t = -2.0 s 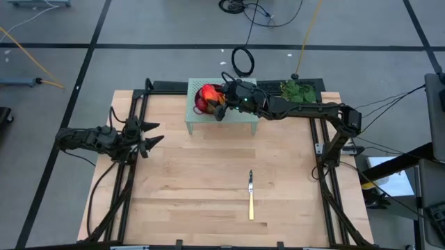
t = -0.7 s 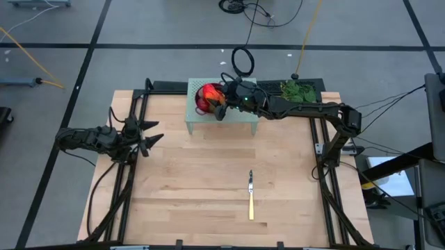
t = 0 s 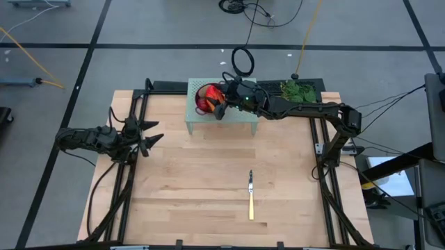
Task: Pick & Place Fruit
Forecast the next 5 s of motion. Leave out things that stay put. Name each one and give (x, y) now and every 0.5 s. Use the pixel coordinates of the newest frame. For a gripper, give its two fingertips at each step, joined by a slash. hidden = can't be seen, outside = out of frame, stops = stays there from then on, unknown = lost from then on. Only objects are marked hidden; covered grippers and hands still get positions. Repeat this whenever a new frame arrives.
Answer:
robot's right gripper: (207, 96)/(215, 86) (208, 95)/(216, 85) (208, 94)/(216, 83) (211, 87)/(221, 77) (222, 85)/(232, 72) (227, 119)/(232, 103) (223, 130)/(227, 116) (221, 125)/(224, 116) (221, 122)/(222, 119) (221, 118)/(221, 118) (219, 113)/(219, 113)

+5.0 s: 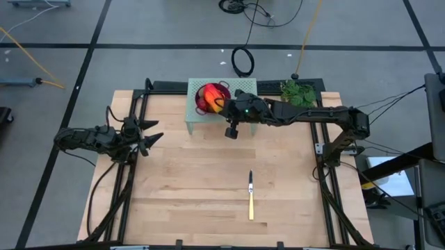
robot's left gripper: (159, 122)/(163, 133) (159, 122)/(163, 133) (160, 122)/(163, 133) (160, 122)/(163, 133) (159, 122)/(163, 133) (159, 122)/(163, 133) (159, 122)/(163, 134) (163, 139)/(160, 155) (164, 142)/(160, 158) stops
robot's right gripper: (219, 113)/(219, 113) (219, 110)/(219, 110) (218, 108)/(218, 108) (221, 108)/(221, 108) (239, 122)/(239, 122) (250, 150)/(250, 150) (255, 171)/(255, 171) (257, 185)/(257, 185) (257, 193)/(257, 193) (251, 204)/(251, 204) (252, 211)/(252, 211)

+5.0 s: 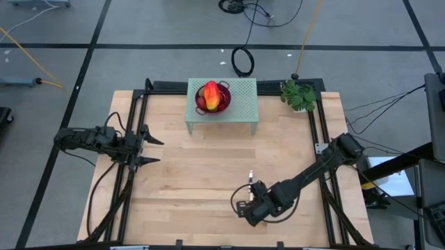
knife with yellow handle: (251, 196) (251, 196) (251, 196) (251, 196) (251, 196) (251, 196) (250, 196) (245, 193) (235, 186) (227, 173) (218, 159)
robot's right gripper: (252, 211)/(252, 211) (257, 209)/(257, 209) (253, 208)/(261, 207) (247, 201)/(260, 198) (245, 206)/(256, 203) (245, 208)/(256, 205) (248, 210)/(256, 208) (250, 210)/(253, 210) (239, 203)/(242, 202) (224, 185)/(226, 184) (217, 171)/(219, 170)

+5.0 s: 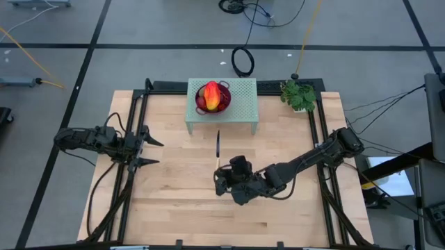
knife with yellow handle: (218, 159) (241, 128) (256, 110) (255, 105) (251, 101) (248, 98) (241, 100) (241, 101) (243, 99) stops
robot's left gripper: (164, 146)/(159, 162) (164, 145)/(160, 160) (164, 141)/(161, 156) (164, 139)/(162, 154) stops
robot's right gripper: (217, 171)/(219, 170) (237, 145)/(239, 144) (254, 127)/(257, 127) (254, 118)/(256, 118) (246, 116)/(248, 116) (246, 110)/(248, 110) (241, 112)/(243, 112) (240, 112)/(242, 112) (241, 110)/(243, 111) stops

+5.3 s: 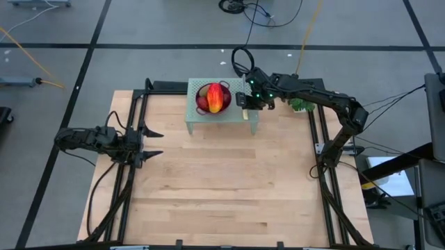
robot's right gripper: (242, 108)/(245, 109) (243, 108)/(246, 108) (243, 108)/(246, 108) (243, 108)/(246, 108) (242, 107)/(245, 108) (241, 107)/(246, 108) (241, 112)/(245, 112) (243, 112)/(243, 112) (243, 114)/(243, 114) (242, 113)/(242, 113) (249, 116)/(249, 116)

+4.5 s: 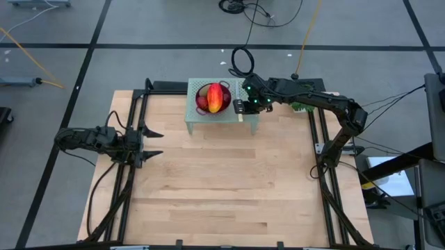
robot's right gripper: (242, 113)/(242, 113) (249, 116)/(249, 116) (246, 118)/(246, 118) (243, 118)/(243, 118) (236, 114)/(236, 114) (231, 120)/(231, 120) (231, 128)/(231, 128) (223, 132)/(223, 132) (220, 129)/(220, 129) (221, 127)/(221, 127) (224, 126)/(224, 126)

